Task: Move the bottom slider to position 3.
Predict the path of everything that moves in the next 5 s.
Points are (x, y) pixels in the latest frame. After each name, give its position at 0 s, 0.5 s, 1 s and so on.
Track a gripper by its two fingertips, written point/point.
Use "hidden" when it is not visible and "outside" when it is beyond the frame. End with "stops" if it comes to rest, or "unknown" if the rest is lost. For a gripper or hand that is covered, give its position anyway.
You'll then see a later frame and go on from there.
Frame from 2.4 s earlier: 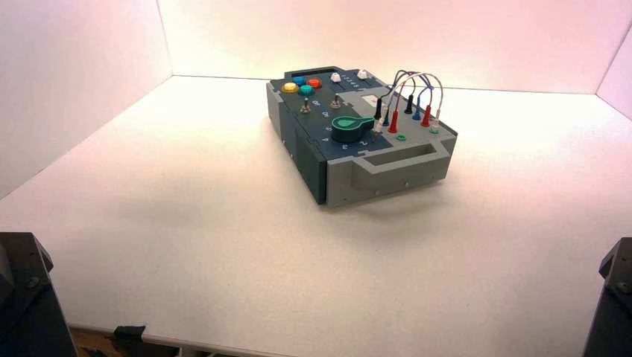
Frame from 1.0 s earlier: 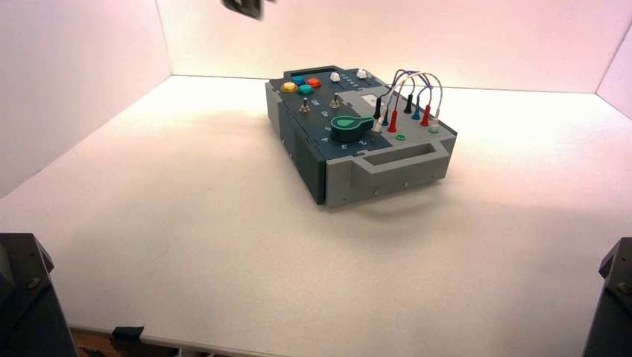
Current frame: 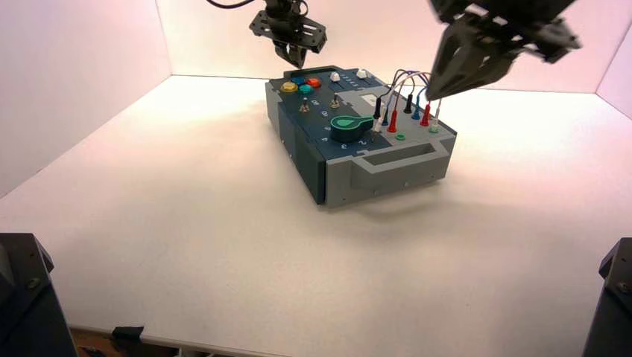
robot's left gripper: (299, 59)/(300, 59) (301, 66)/(301, 66) (298, 61)/(299, 61) (296, 69)/(296, 69) (294, 71)/(295, 71) (295, 73)/(295, 73) (294, 74)/(295, 74) stops
robot's right gripper: (434, 90)/(435, 90) (413, 100)/(414, 100) (399, 110)/(400, 110) (396, 124)/(397, 124) (394, 132)/(395, 132) (396, 147)/(397, 147) (397, 158)/(398, 158) (416, 156)/(416, 156) (433, 144)/(433, 144) (435, 137)/(435, 137) (437, 136)/(437, 136)

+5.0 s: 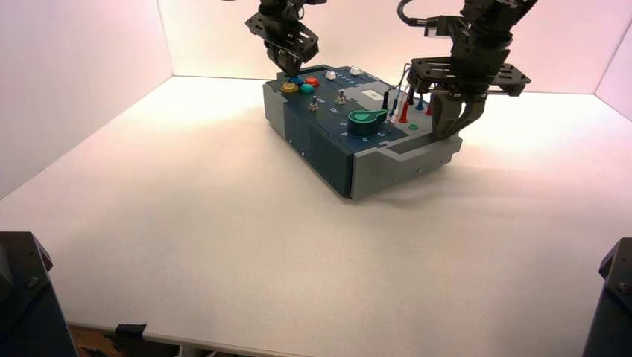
grey and blue control box: (360, 127) (360, 127) (363, 126) (366, 123) (364, 123) (363, 123) (363, 125) (364, 128) (369, 130) (385, 132) (394, 133)
white slider knob: (331, 75) (331, 74) (330, 74) (326, 74) (318, 76) (311, 79) (308, 83) (306, 87) (308, 91) (321, 93) (329, 95)
robot's left gripper: (292, 78)/(292, 78) (295, 74)/(295, 74) (289, 77)/(290, 77) (285, 82)/(285, 83) (276, 89)/(276, 89) (269, 97)/(269, 97) (267, 105)/(267, 105) (264, 113)/(264, 114) (264, 112)/(264, 112) (288, 108)/(288, 108) (289, 106)/(289, 106)
robot's right gripper: (437, 136)/(437, 136) (440, 136)/(440, 136) (445, 132)/(445, 132) (462, 117)/(462, 117) (458, 111)/(459, 111) (457, 106)/(457, 106) (456, 108)/(457, 108) (456, 108)/(456, 108) (458, 106)/(458, 106) (461, 77)/(462, 77) (467, 60)/(467, 60)

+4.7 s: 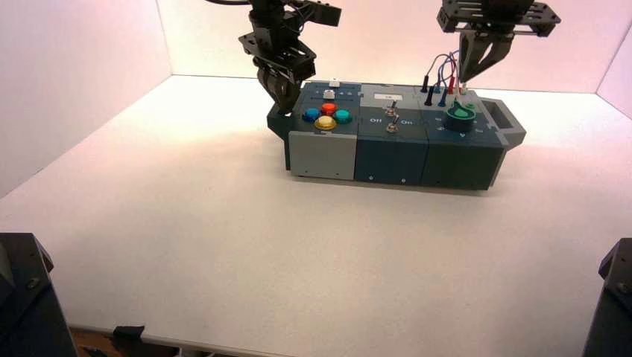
robot's left gripper: (290, 107)/(290, 107) (289, 99)/(289, 99) (282, 79)/(282, 79) (295, 75)/(295, 75) (313, 86)/(313, 86) (317, 89)/(317, 89) (319, 85)/(319, 85) stops
robot's right gripper: (464, 71)/(464, 71) (468, 62)/(468, 62) (475, 43)/(475, 43) (490, 14)/(491, 14) (494, 23)/(495, 23) (495, 20)/(496, 20) (496, 21)/(496, 21) (496, 26)/(497, 26) (496, 26)/(497, 26) (494, 30)/(495, 30) (492, 35)/(493, 35)

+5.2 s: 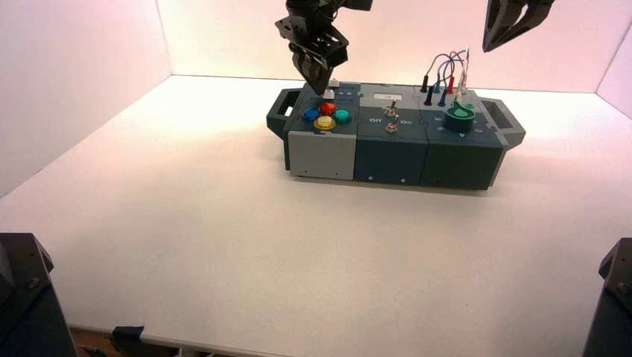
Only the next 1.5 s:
robot's left gripper: (321, 88)/(322, 88) (324, 91)/(324, 91) (319, 91)/(319, 91) (309, 82)/(310, 82)

